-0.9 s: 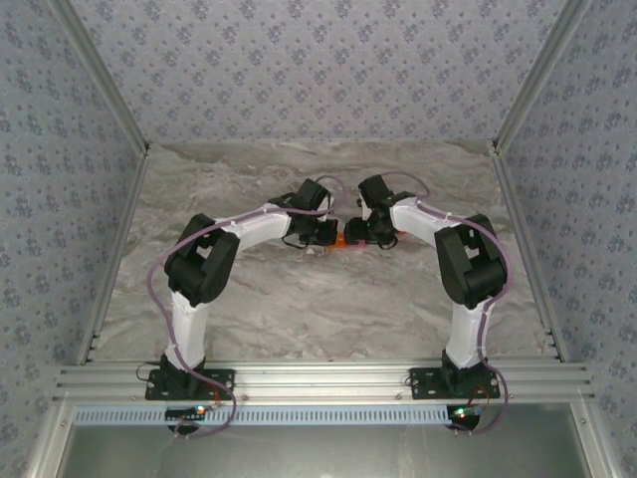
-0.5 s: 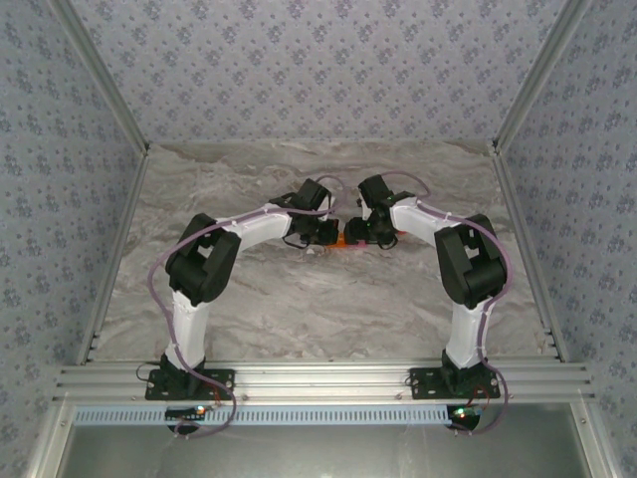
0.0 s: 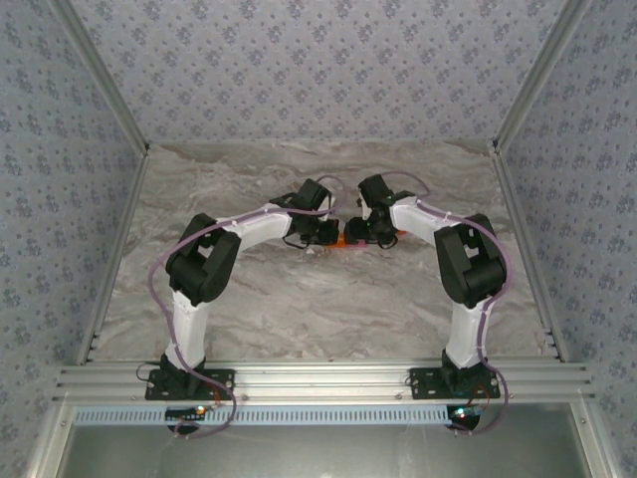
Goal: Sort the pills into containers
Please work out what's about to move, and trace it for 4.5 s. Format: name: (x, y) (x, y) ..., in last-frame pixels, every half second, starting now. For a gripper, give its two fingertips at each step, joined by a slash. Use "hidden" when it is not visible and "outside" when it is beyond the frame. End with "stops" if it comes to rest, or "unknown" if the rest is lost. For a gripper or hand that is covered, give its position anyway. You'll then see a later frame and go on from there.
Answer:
robot's left gripper: (335, 241)/(335, 241) (334, 244)/(334, 244) (329, 243)/(329, 243) (329, 243)/(329, 243) (329, 241)/(330, 241) (316, 211)/(333, 214) (237, 181)/(275, 186) (173, 207)/(210, 204) (180, 233)/(214, 230) (181, 226)/(214, 224)
robot's right gripper: (351, 240)/(371, 241) (351, 240)/(371, 240) (350, 236)/(370, 237) (350, 236)/(369, 237) (349, 235)/(369, 236) (351, 218)/(374, 221) (404, 169)/(437, 181) (451, 217)/(483, 234) (443, 231)/(477, 241) (431, 226)/(465, 231)

